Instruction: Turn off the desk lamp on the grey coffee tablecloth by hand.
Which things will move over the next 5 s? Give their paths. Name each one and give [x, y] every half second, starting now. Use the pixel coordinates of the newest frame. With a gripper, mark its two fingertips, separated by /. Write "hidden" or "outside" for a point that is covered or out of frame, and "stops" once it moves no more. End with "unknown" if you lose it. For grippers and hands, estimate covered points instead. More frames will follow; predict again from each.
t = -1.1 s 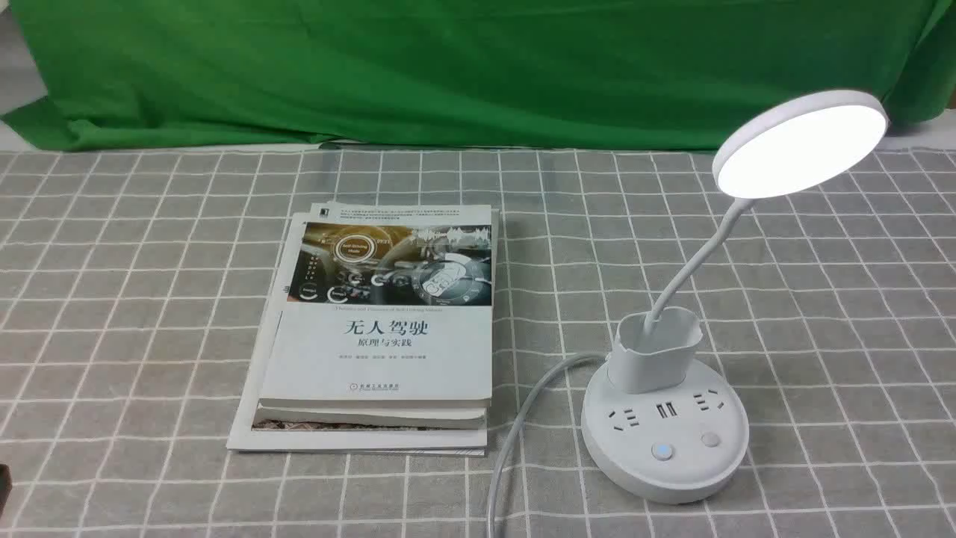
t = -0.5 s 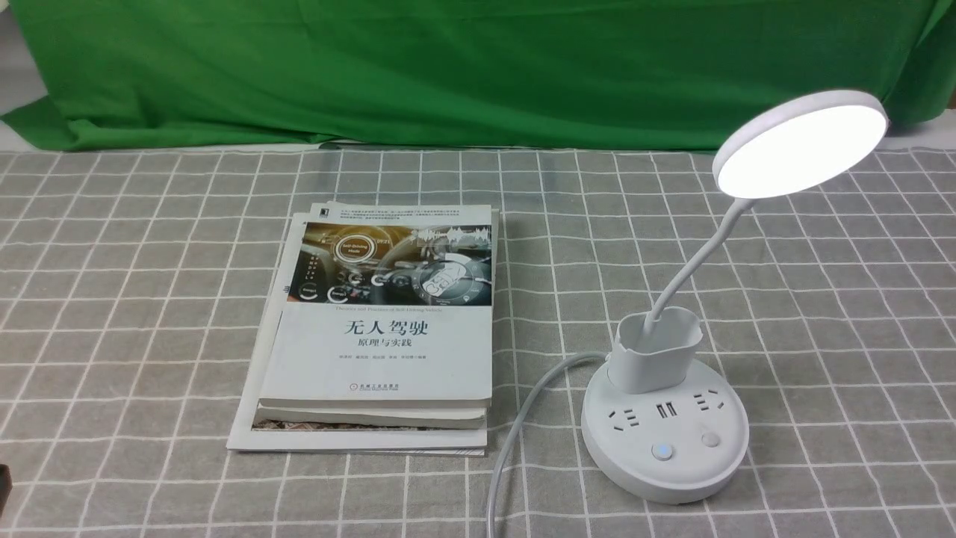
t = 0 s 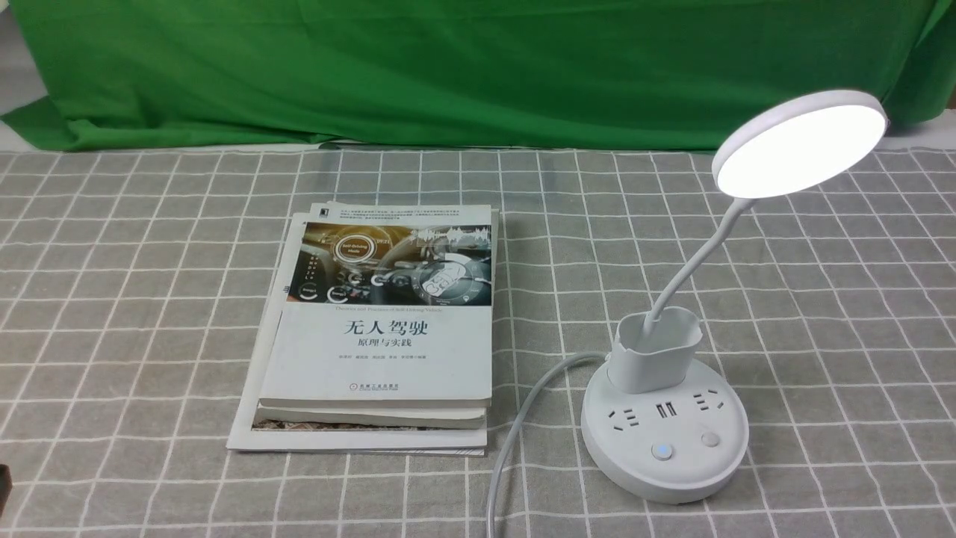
robot's right gripper: outside outside outside outside [881, 459]/[888, 459] [747, 417]/[753, 415] [710, 427]/[714, 426] [703, 420]/[706, 419] [704, 427]/[708, 426] [710, 393]/[714, 392] [832, 394]/[836, 394]

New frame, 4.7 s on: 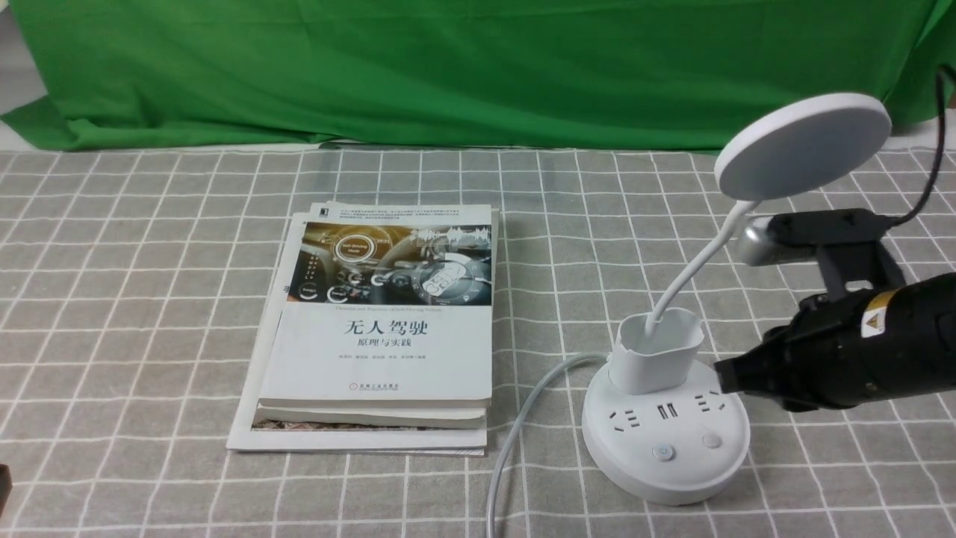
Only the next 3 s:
robot's right gripper: [748, 379]/[752, 378] [893, 338]/[898, 338] outside outside outside outside outside

